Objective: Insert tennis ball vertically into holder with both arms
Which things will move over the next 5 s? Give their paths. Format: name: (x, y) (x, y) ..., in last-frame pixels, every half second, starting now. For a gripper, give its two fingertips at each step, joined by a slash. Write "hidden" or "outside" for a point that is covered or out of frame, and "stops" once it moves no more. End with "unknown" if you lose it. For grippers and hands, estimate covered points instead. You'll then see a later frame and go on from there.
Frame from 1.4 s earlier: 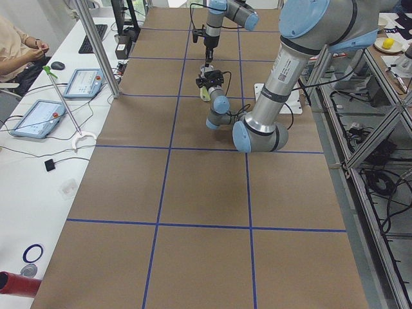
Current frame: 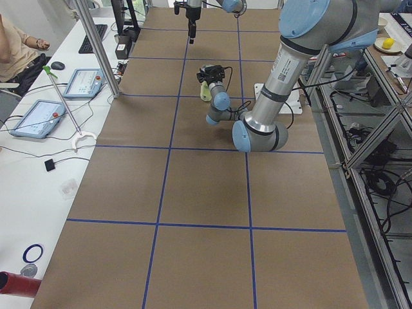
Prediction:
robot's left gripper: (201, 70)/(216, 67) (198, 64)/(213, 61) (183, 69)/(199, 66) (165, 88)/(181, 83) (146, 120)/(162, 112) (134, 157)/(151, 145) (138, 201)/(153, 183) (160, 234)/(169, 212) (178, 241)/(183, 217) (178, 240)/(183, 215) (169, 236)/(177, 212)
robot's right gripper: (192, 44)/(191, 37) (190, 43)/(187, 35) (187, 35)/(183, 26) (189, 25)/(186, 18) (198, 15)/(194, 8) (206, 7)/outside (212, 6)/outside (213, 7)/(210, 1) (212, 7)/(210, 1) (210, 7)/(208, 1) (209, 7)/(208, 1)

